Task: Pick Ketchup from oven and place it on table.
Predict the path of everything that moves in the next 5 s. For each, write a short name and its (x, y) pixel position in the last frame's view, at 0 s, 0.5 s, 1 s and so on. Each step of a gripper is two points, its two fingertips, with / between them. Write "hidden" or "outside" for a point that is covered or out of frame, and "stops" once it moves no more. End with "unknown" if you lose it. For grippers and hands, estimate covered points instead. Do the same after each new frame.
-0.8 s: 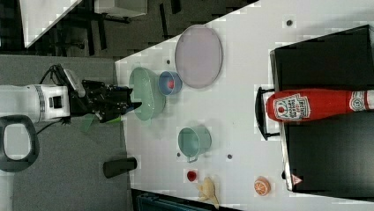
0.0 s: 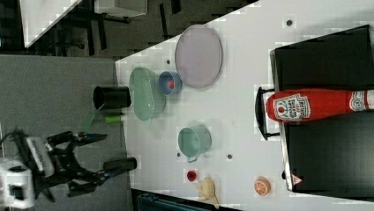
red ketchup bottle: (319, 105) (319, 105) (319, 105) (318, 105) (317, 104) (262, 98) (197, 91) (162, 89) (201, 101) (225, 108) (233, 110)
black robot gripper: (107, 136)/(119, 170) (192, 120)/(202, 157) (271, 103)/(280, 144) (281, 93)/(285, 132) (292, 91)/(294, 123) (244, 90)/(249, 117) (184, 90)/(193, 111) (152, 93)/(164, 110) (190, 104)/(201, 121) (197, 106)/(208, 124) (175, 99)/(188, 119)

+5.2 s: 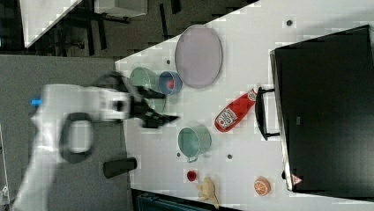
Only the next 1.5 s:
black robot gripper: (167, 96)/(179, 117) (133, 94)/(143, 120) (128, 93)/(139, 121) (132, 92)/(143, 121)

